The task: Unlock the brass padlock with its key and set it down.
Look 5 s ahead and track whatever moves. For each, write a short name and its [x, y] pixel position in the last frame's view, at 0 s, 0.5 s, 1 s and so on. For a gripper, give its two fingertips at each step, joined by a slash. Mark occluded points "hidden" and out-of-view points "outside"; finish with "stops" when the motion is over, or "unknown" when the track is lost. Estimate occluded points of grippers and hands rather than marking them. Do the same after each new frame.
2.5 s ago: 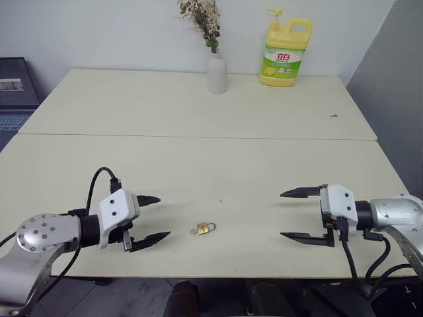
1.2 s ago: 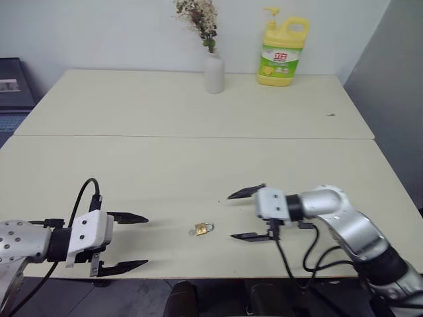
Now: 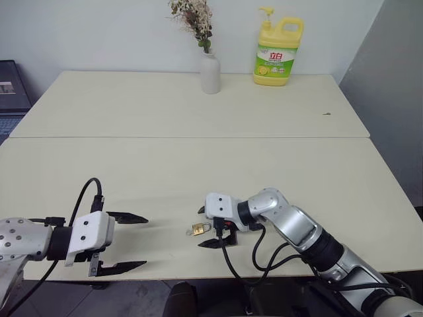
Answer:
brass padlock: [201, 228] [200, 228] [227, 203] [270, 178] [264, 167] [259, 170] [253, 173] [249, 171] stops
small silver key: [190, 232] [188, 232] [217, 205] [259, 175] [252, 165] [246, 169] [241, 172] [237, 172] stops
left gripper: [149, 221]/[147, 262] [149, 221]/[147, 262] [158, 201]/[163, 236] [201, 163]/[210, 190] [224, 157]/[229, 183] [233, 156]/[237, 182] [237, 162]/[240, 180] [239, 170]/[241, 173] [239, 170]/[241, 173] [241, 169]/[242, 171] [239, 163]/[241, 173]
right gripper: [198, 213]/[198, 245] [194, 221]/[194, 235] [221, 200]/[223, 209] [266, 171]/[264, 181] [261, 160]/[259, 170] [255, 163]/[253, 173] [249, 165]/[248, 176] [245, 164]/[245, 176] stops

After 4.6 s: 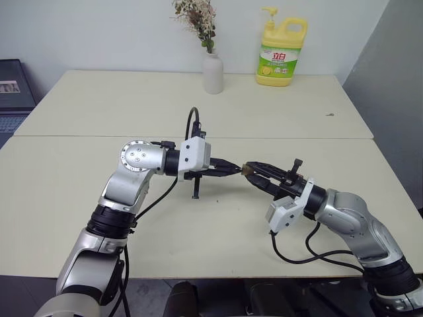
brass padlock: [251, 170] [249, 172] [248, 172] [248, 173] [247, 173] [247, 173] [247, 174] [246, 174] [245, 174] [244, 176] [243, 181]
left gripper: [241, 168]/[242, 171] [239, 162]/[241, 173] [237, 158]/[240, 175] [238, 161]/[241, 176] [239, 165]/[242, 176] [240, 169]/[243, 176] [241, 170]/[243, 176] [240, 170]/[242, 176] [239, 170]/[242, 176] [238, 172]/[241, 179] [237, 175]/[240, 183]
right gripper: [247, 163]/[245, 176] [245, 164]/[244, 177] [243, 165]/[242, 178] [242, 166]/[242, 179] [241, 166]/[241, 180] [243, 164]/[241, 180] [256, 163]/[252, 184] [253, 166]/[251, 179] [251, 169]/[251, 175] [250, 173]/[251, 177] [251, 180]/[251, 183]

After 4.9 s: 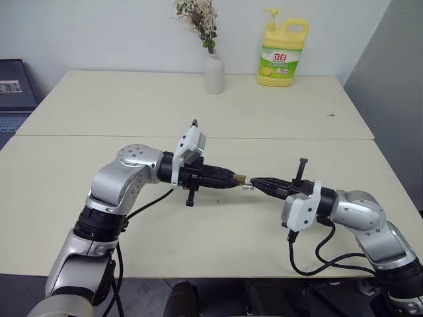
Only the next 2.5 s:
brass padlock: [243, 181] [244, 181] [239, 177] [238, 190] [236, 195] [233, 194]
left gripper: [237, 176]/[240, 183] [238, 174]/[241, 182] [233, 172]/[237, 178] [233, 186]/[236, 190] [228, 189]/[232, 197] [203, 179]/[207, 194]
right gripper: [251, 179]/[251, 182] [251, 182]/[251, 186] [270, 177]/[265, 201] [261, 182]/[256, 216] [259, 186]/[254, 224] [266, 187]/[258, 223]

